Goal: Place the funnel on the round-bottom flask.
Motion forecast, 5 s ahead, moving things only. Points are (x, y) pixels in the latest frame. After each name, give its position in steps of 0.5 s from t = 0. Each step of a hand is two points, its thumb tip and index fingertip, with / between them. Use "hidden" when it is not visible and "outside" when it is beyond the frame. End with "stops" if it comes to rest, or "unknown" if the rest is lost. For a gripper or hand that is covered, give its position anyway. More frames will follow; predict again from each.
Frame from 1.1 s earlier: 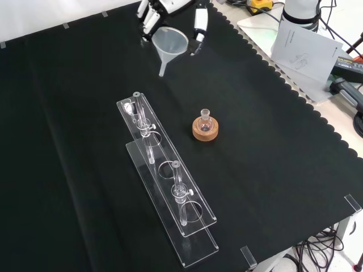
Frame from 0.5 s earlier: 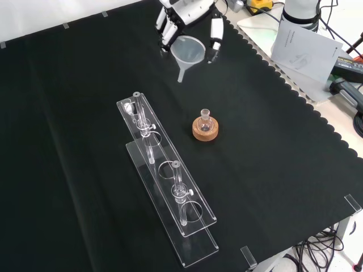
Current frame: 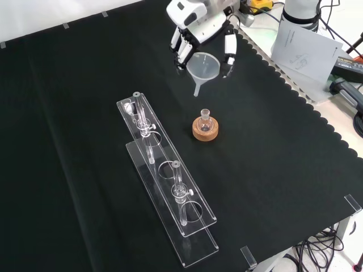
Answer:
translucent plastic funnel: (202, 70) (208, 75) (208, 79) (208, 85) (208, 88) (208, 90) (208, 93) (207, 94) (209, 96) stops
white five-fingered robot hand: (225, 76)/(181, 73) (230, 82)/(187, 78) (229, 84)/(187, 83) (229, 90)/(188, 88) (229, 92)/(188, 92) (229, 95)/(188, 94) (228, 97)/(189, 96) (228, 98)/(188, 98) (230, 101)/(190, 101) stops

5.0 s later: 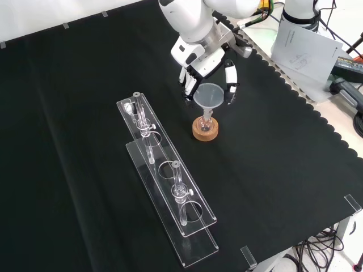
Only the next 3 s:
white five-fingered robot hand: (229, 103)/(189, 103) (228, 103)/(188, 104) (229, 106)/(188, 107) (229, 107)/(188, 108) (229, 105)/(184, 106) (229, 98)/(180, 98) (229, 91)/(176, 89)

